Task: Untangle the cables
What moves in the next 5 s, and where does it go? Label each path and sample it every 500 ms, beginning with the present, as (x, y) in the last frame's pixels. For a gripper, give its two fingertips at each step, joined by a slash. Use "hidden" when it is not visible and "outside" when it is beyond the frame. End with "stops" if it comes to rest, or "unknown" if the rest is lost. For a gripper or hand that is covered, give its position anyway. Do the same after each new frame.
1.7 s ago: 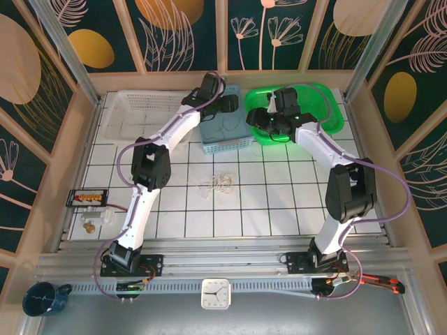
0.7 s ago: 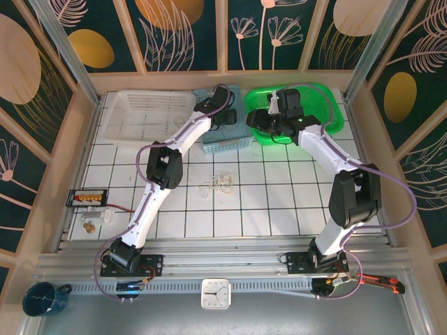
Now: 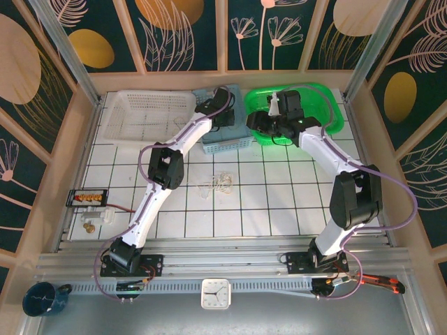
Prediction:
thin black cable: (223, 130) (219, 130) (215, 131) (215, 131) (215, 132) (215, 132) (215, 132) (215, 132) (215, 132) (213, 128) (209, 117)
robot's left gripper: (225, 119)/(225, 119) (228, 90)/(228, 90) (194, 82)/(194, 82) (169, 87)/(169, 87) (159, 91)/(176, 88) (199, 97)/(215, 97) (214, 114)/(227, 114) (214, 121)/(225, 120) (215, 127)/(223, 127) (218, 127)/(219, 127) (218, 106)/(218, 106)

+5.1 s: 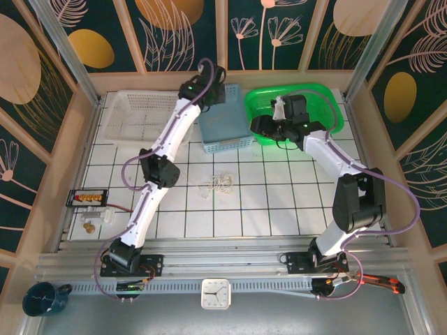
thin black cable: (208, 115) (172, 104) (158, 111) (149, 121) (146, 127) stops
robot's left gripper: (214, 96)/(214, 96) (171, 79)/(171, 79) (156, 80)/(156, 80) (138, 94)/(140, 94) (134, 97)/(156, 91) (136, 83)/(159, 75) (124, 85)/(150, 75) (133, 141)/(152, 129) (148, 170)/(162, 160) (149, 177)/(165, 166) (141, 174)/(157, 161)
robot's right gripper: (251, 127)/(260, 130) (251, 126)/(260, 129) (251, 124)/(260, 127) (249, 124)/(258, 127) (248, 124)/(257, 128) (248, 126)/(257, 128) (242, 141)/(251, 141) (238, 160)/(248, 158) (222, 181)/(232, 178) (189, 182)/(198, 178) (190, 182)/(199, 177)

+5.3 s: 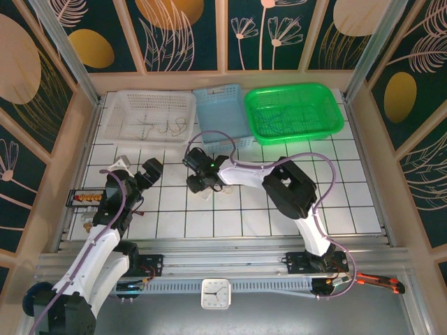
white cable: (215, 184) (215, 186) (215, 186) hidden hidden hidden (208, 179) (227, 163) (229, 169) (224, 177) (224, 175)
white cable: (221, 184) (221, 185) (221, 185) hidden hidden hidden (207, 188) (229, 173) (228, 181) (222, 189) (224, 186)
yellow cable: (223, 184) (223, 184) (223, 184) hidden hidden hidden (207, 193) (204, 195) (200, 195) stops
robot's left gripper: (141, 174)/(156, 161) (141, 174)/(156, 161) (141, 173)/(156, 160) (141, 173)/(156, 160) (141, 173)/(156, 160) (141, 173)/(156, 159) (146, 160)/(161, 150) (169, 152)/(184, 150) (198, 162)/(214, 169) (207, 162)/(223, 172) (216, 165)/(231, 175)
robot's right gripper: (194, 185)/(202, 179) (197, 182)/(197, 182) (191, 181)/(197, 177) (194, 192)/(201, 188) (198, 195)/(204, 191) (201, 194)/(201, 194) (197, 160)/(197, 160) (215, 127)/(215, 127) (223, 147)/(223, 147) (223, 151)/(223, 151) (219, 150)/(219, 150)

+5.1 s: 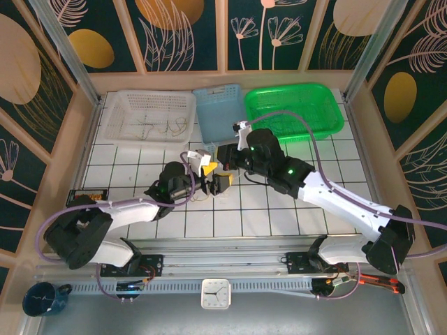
white cable: (223, 174) (217, 161) (230, 143) (244, 136) (256, 129) (256, 130) (263, 126) (262, 122) (243, 128) (235, 131) (237, 123)
white cable: (224, 186) (222, 188) (223, 186) (222, 189) (221, 191) (224, 192) (251, 178) (260, 172) (229, 189) (233, 187) (234, 188)
robot's left gripper: (218, 165)/(232, 175) (221, 174)/(228, 179) (222, 176)/(224, 178) (221, 179)/(221, 179) (220, 181)/(220, 181) (218, 181)/(222, 183) (219, 182)/(220, 183) (214, 175)/(223, 181) (230, 160)/(239, 169) (235, 166)/(244, 174) (237, 172)/(241, 175)
robot's right gripper: (217, 150)/(217, 150) (213, 133)/(214, 133) (236, 106)/(236, 106) (264, 88)/(265, 88) (300, 70)/(300, 71) (282, 73)/(282, 73) (271, 57)/(271, 57) (270, 58)/(270, 58) (253, 67)/(253, 67) (234, 77)/(234, 77) (234, 66)/(235, 66)

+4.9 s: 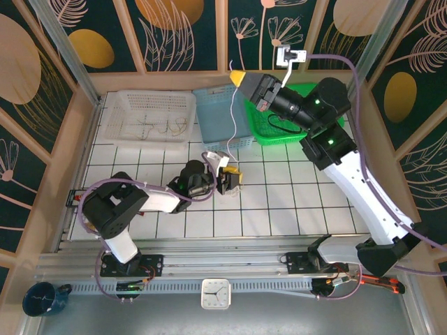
white cable: (233, 131) (250, 95) (254, 83) (242, 91) (228, 102) (229, 111) (227, 119) (223, 122) stops
robot's left gripper: (237, 170)/(242, 174) (237, 176)/(240, 178) (230, 166)/(239, 173) (203, 161)/(222, 170) (183, 152)/(204, 156) (185, 147)/(205, 149) (186, 145)/(206, 145) (167, 144)/(185, 137) (162, 145)/(178, 136) stops
robot's right gripper: (232, 75)/(232, 75) (256, 32)/(256, 32) (268, 19)/(268, 19) (249, 26)/(249, 26) (233, 58)/(233, 59) (214, 92)/(221, 95) (219, 101)/(227, 103) (210, 124)/(220, 123) (201, 134)/(210, 132) (199, 137)/(206, 135) (201, 134)/(201, 134)

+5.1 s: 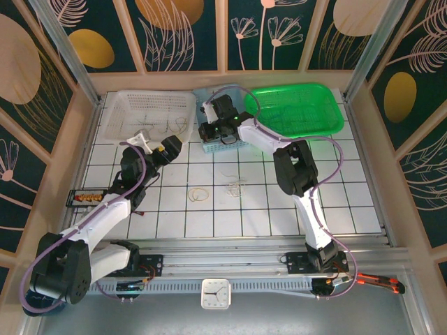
white cable: (221, 124) (224, 120) (226, 118) stops
yellow cable: (198, 194) (198, 194) (198, 194) (198, 194) (198, 194) (198, 194) (199, 188) (203, 177) (206, 168) (204, 169) (202, 170)
robot's left gripper: (162, 147)/(177, 138) (162, 147)/(177, 138) (165, 149)/(180, 140) (165, 157)/(180, 148) (164, 162)/(179, 153) (164, 163)/(179, 154) (164, 164)/(179, 155) (178, 165)/(189, 158) (194, 162)/(200, 158) (196, 161)/(201, 158) (200, 157)/(200, 157)
robot's right gripper: (201, 134)/(201, 134) (219, 127)/(219, 127) (213, 122)/(221, 122) (199, 165)/(207, 163) (201, 191)/(210, 187) (202, 194)/(210, 189) (206, 187)/(207, 187) (212, 168)/(212, 168) (213, 166)/(213, 166) (211, 167)/(211, 167) (209, 168)/(209, 168)

